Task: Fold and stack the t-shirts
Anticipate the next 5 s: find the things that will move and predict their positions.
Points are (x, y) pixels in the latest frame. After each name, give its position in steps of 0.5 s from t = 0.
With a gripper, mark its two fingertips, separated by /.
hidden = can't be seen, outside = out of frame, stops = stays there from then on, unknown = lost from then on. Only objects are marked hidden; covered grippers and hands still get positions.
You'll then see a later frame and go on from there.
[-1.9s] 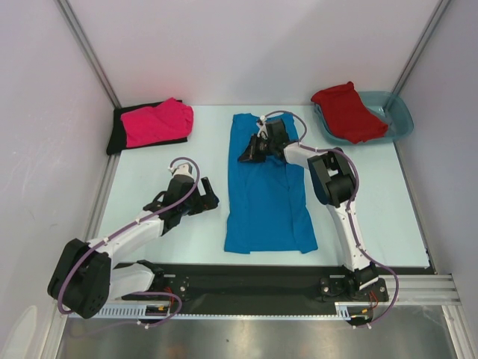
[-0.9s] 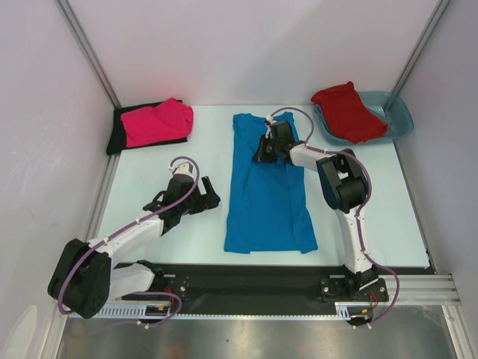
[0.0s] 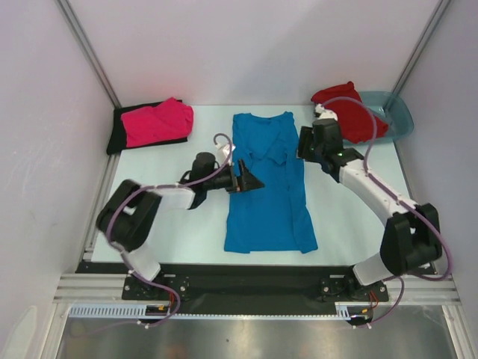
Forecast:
robot's left gripper: (252, 188)/(264, 185) (291, 179)/(298, 175) (281, 161)/(296, 159) (281, 169)/(294, 168) (286, 169)/(289, 168) (288, 165)/(288, 165) (280, 155)/(280, 155) (264, 168)/(284, 167) (279, 205)/(299, 211) (279, 225)/(294, 227) (289, 238)/(300, 239)
robot's right gripper: (297, 150)/(311, 152) (315, 153)/(330, 156) (315, 157)/(330, 160) (315, 158)/(330, 160) (315, 159)/(330, 162) (313, 160)/(329, 163) (313, 161)/(328, 164) (314, 161)/(330, 164) (319, 167)/(335, 170) (326, 174)/(342, 177) (326, 178)/(343, 181)

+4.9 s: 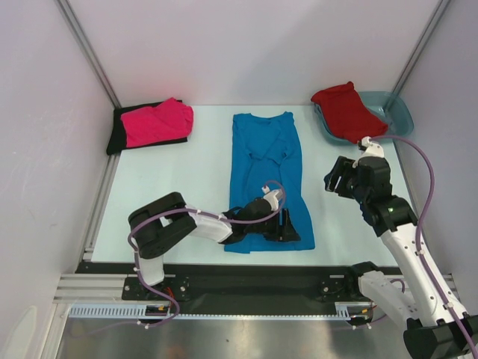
robot's left gripper: (289, 237)/(300, 238) (292, 238)/(301, 239) (297, 241)/(302, 241) (299, 242)/(299, 242) (295, 243)/(295, 243) (285, 246)/(286, 246) (272, 238)/(283, 240) (240, 214)/(262, 216) (203, 229)/(225, 225) (221, 237)/(238, 234) (225, 241)/(239, 238)
robot's right gripper: (326, 177)/(343, 181) (326, 178)/(343, 182) (326, 179)/(344, 183) (326, 179)/(344, 183) (326, 179)/(344, 183) (324, 182)/(341, 186) (310, 208)/(326, 212) (301, 224)/(316, 228) (302, 221)/(318, 227) (297, 230)/(311, 237) (298, 243)/(310, 250)

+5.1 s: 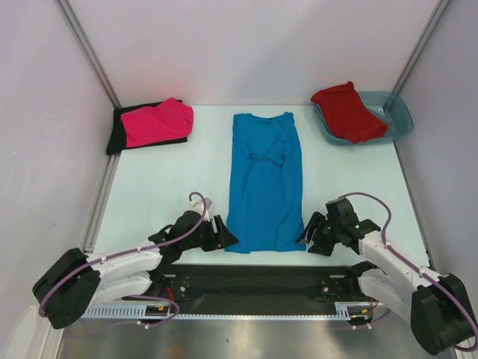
blue t-shirt: (265, 185) (265, 185) (265, 189) (266, 192) (267, 189) (267, 178) (267, 171) (268, 167) (270, 164) stops
robot's left gripper: (225, 242)/(237, 240) (230, 244)/(234, 243) (231, 248)/(231, 248) (228, 252)/(228, 252) (235, 237)/(235, 237) (239, 201)/(239, 201) (243, 180)/(243, 180) (237, 164)/(237, 164) (238, 166)/(238, 166) (241, 157)/(241, 157) (233, 164)/(246, 155)
robot's right gripper: (297, 242)/(308, 250) (299, 242)/(302, 245) (302, 246)/(302, 246) (302, 261)/(302, 261) (295, 235)/(295, 235) (299, 205)/(299, 205) (294, 183)/(294, 183) (301, 173)/(301, 173) (306, 165)/(306, 165) (304, 156)/(304, 156) (305, 149)/(312, 154)

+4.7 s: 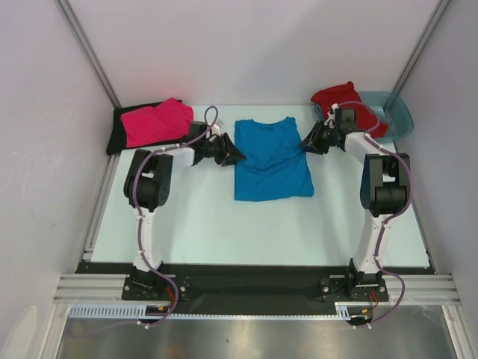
blue t-shirt: (270, 161) (270, 161) (270, 161) (270, 161) (270, 161) (270, 161) (270, 161) (270, 161) (274, 163) (279, 165) (279, 165)
robot's left gripper: (242, 161)/(246, 158) (226, 157)/(241, 149) (242, 166)/(255, 159) (251, 172)/(264, 164) (251, 149)/(266, 143) (233, 167)/(251, 163) (232, 201)/(251, 198) (235, 194)/(253, 191) (238, 194)/(256, 191) (237, 192)/(255, 192) (249, 193)/(264, 190)
robot's right gripper: (300, 146)/(304, 149) (310, 150)/(319, 155) (297, 144)/(306, 148) (295, 147)/(303, 151) (295, 150)/(303, 153) (301, 174)/(311, 177) (310, 191)/(321, 195) (306, 188)/(314, 192) (317, 194)/(317, 194) (321, 190)/(336, 194) (312, 178)/(328, 183)

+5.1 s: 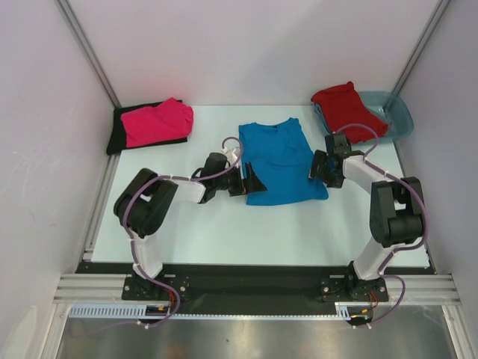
blue t-shirt: (279, 165) (279, 166) (273, 171) (266, 175) stops
robot's left gripper: (251, 192)/(266, 189) (257, 198)/(257, 198) (237, 203)/(237, 203) (217, 203)/(237, 205) (233, 193)/(251, 194) (240, 191)/(258, 191) (220, 170)/(242, 170) (242, 183)/(261, 185) (252, 189)/(269, 189) (252, 190)/(270, 190) (233, 191)/(254, 191)
robot's right gripper: (310, 179)/(327, 185) (310, 179)/(326, 185) (313, 179)/(330, 185) (303, 193)/(318, 199) (299, 196)/(302, 197) (297, 195)/(297, 195) (303, 193)/(303, 193) (304, 189)/(311, 191) (297, 185)/(300, 185) (297, 179)/(297, 179) (306, 171)/(320, 174)

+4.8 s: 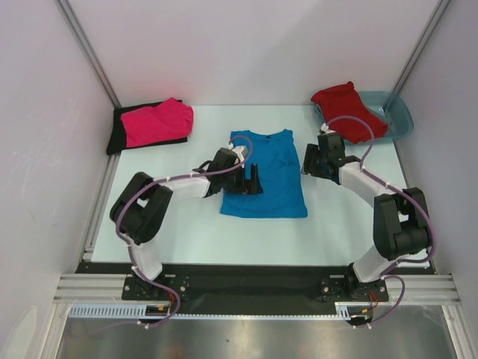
blue t-shirt: (264, 177) (264, 177) (264, 177) (264, 177) (264, 177) (264, 177) (262, 180) (262, 188) (262, 185) (262, 179) (262, 174)
robot's left gripper: (242, 190)/(262, 191) (210, 207)/(232, 206) (217, 211)/(237, 210) (217, 210)/(236, 209) (225, 208)/(243, 207) (230, 208)/(242, 206) (232, 218)/(232, 218) (224, 221)/(224, 221) (220, 213)/(220, 213) (226, 181)/(226, 181) (233, 156)/(233, 156)
robot's right gripper: (303, 170)/(317, 173) (302, 197)/(315, 202) (299, 207)/(311, 212) (301, 202)/(314, 208) (297, 205)/(309, 211) (296, 208)/(304, 212) (301, 212)/(301, 212) (306, 217)/(306, 217) (307, 215)/(307, 215) (300, 176)/(300, 176) (299, 157)/(299, 158)

